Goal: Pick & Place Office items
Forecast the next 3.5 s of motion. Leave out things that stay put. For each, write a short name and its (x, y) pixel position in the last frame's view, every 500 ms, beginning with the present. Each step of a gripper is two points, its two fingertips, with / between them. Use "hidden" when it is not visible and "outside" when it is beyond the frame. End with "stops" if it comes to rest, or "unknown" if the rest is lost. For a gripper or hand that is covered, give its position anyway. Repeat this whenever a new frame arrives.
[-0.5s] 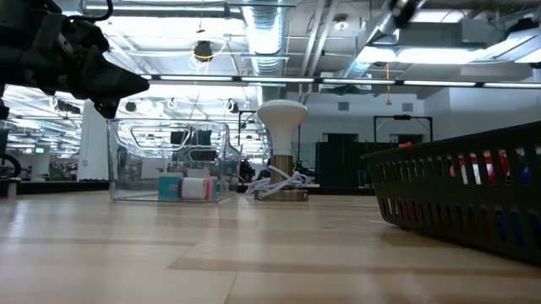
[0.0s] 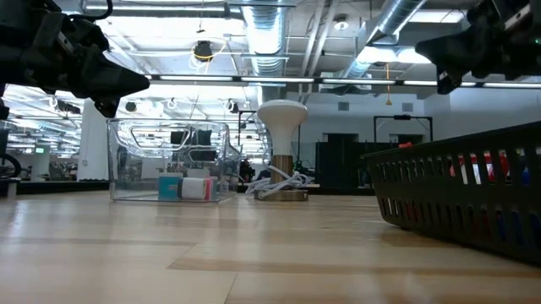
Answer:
robot's right gripper: (415, 47)/(415, 47) (433, 68)/(433, 68) (434, 72)/(434, 72) stops

